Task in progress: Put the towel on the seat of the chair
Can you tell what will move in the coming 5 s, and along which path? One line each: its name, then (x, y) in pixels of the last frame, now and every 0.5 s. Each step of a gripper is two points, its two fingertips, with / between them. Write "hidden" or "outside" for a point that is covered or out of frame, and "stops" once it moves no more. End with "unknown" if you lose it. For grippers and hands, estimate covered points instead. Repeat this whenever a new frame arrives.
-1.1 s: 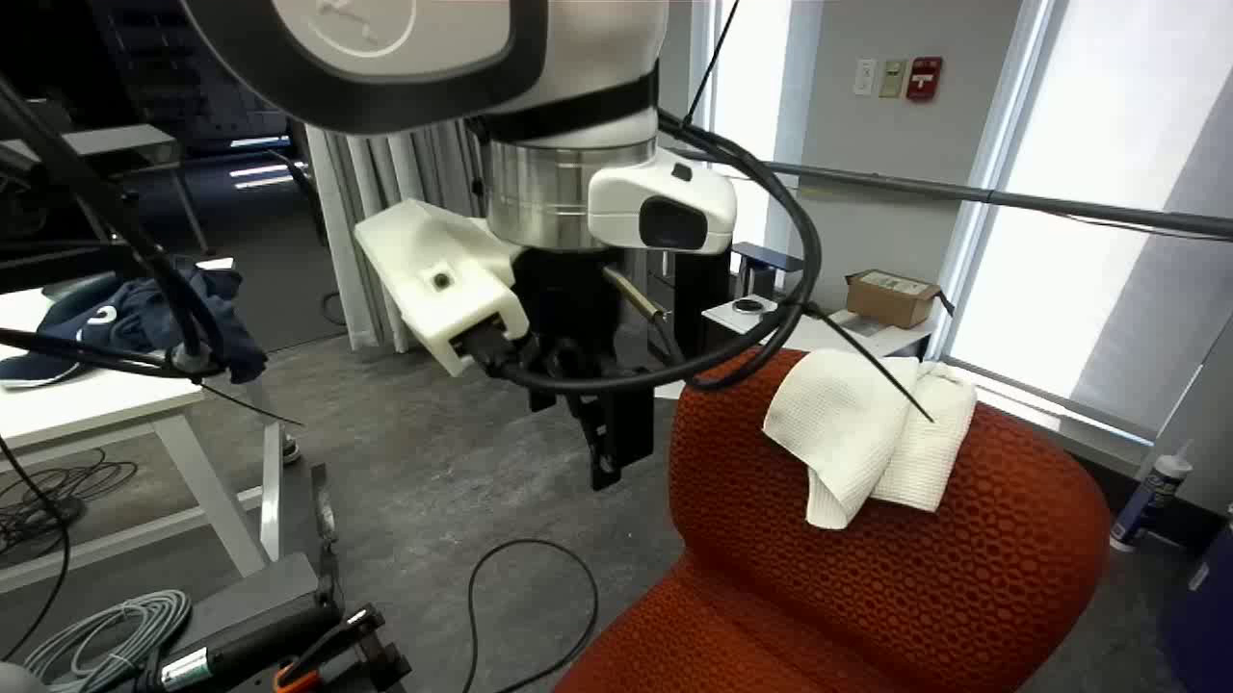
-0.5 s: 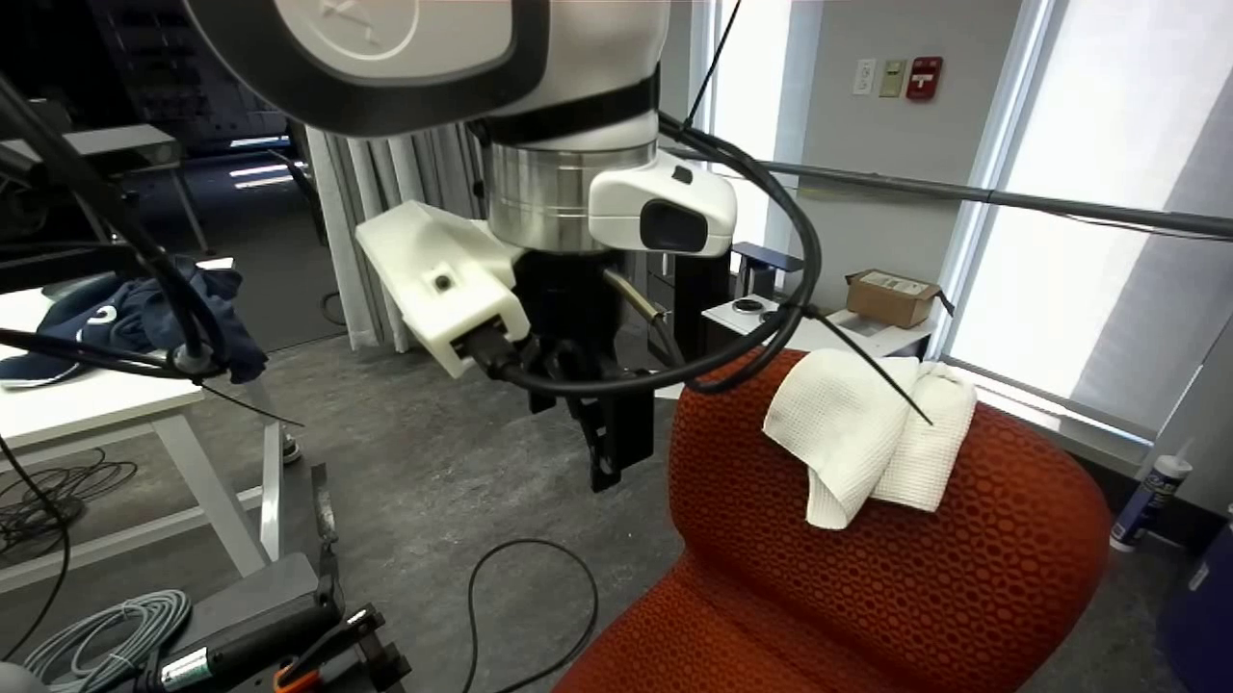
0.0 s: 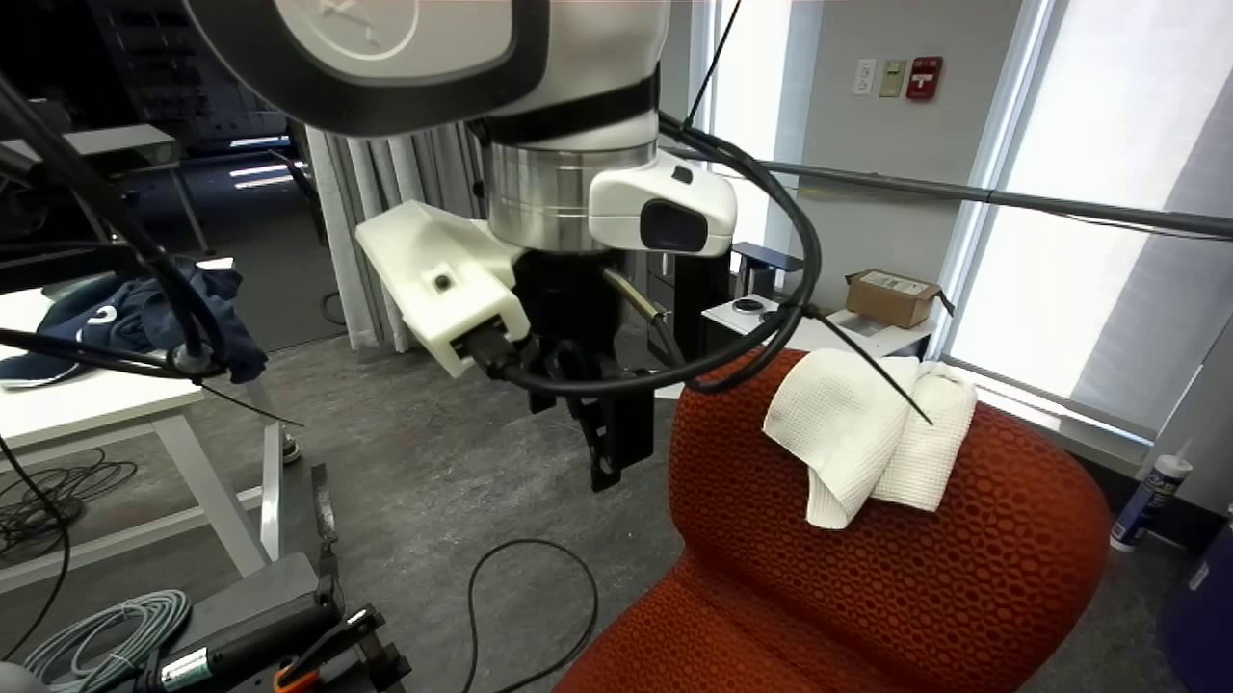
white towel: (869, 427) (869, 427) (869, 427) (869, 427) (869, 427) (869, 427) (869, 427) (869, 427) (876, 429) (886, 435) (826, 458)
gripper: (607, 483)/(548, 414) (607, 483)/(548, 414) (647, 455)/(585, 395) (739, 406)/(674, 362) (820, 379)/(756, 342) (889, 373)/(833, 335) (920, 376)/(872, 337) (916, 407)/(866, 370) (905, 391)/(880, 376) (899, 388)/(899, 388) (824, 427)/(824, 427)

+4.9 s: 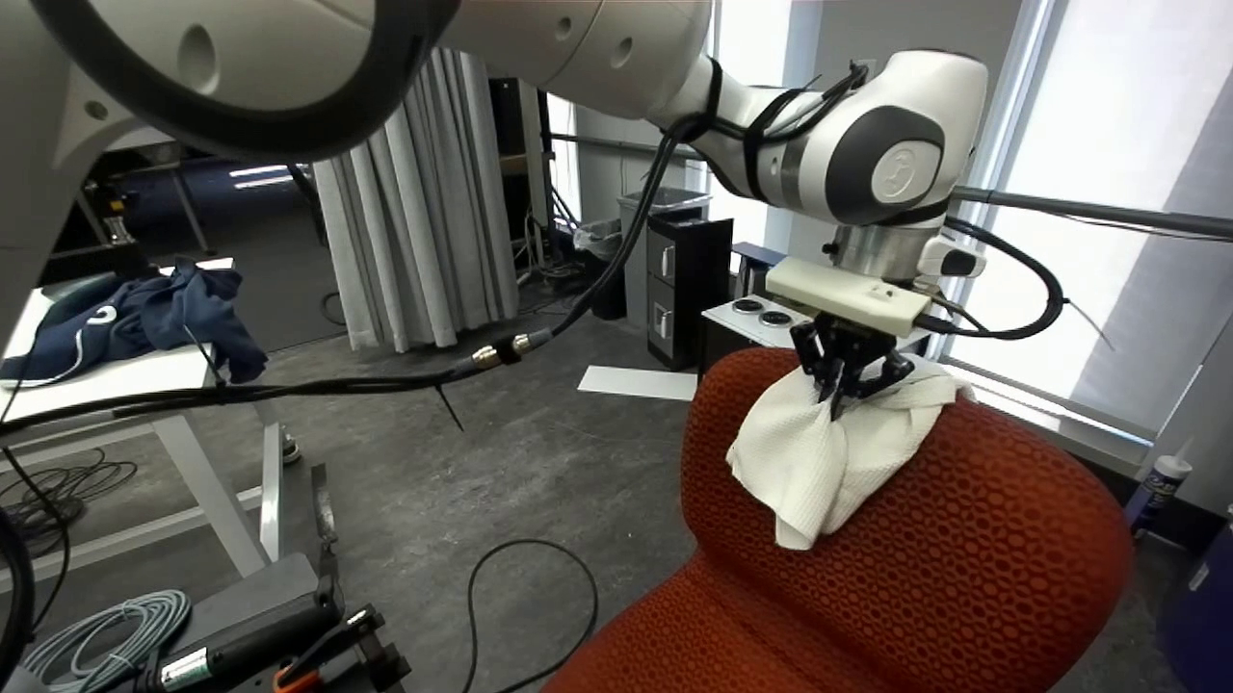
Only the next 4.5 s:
white towel: (834, 443) (769, 555) (726, 606) (694, 626) (681, 645) (673, 671) (704, 665) (711, 655) (708, 664) (705, 673)
red upholstered chair: (867, 554) (853, 554) (844, 554) stops
gripper: (833, 415)/(833, 415) (764, 547)/(764, 547) (706, 586)/(706, 586) (705, 577)/(705, 577) (699, 592)/(699, 592) (694, 645)/(694, 645) (738, 630)/(738, 630) (741, 617)/(741, 617) (746, 622)/(735, 615) (768, 627)/(716, 598)

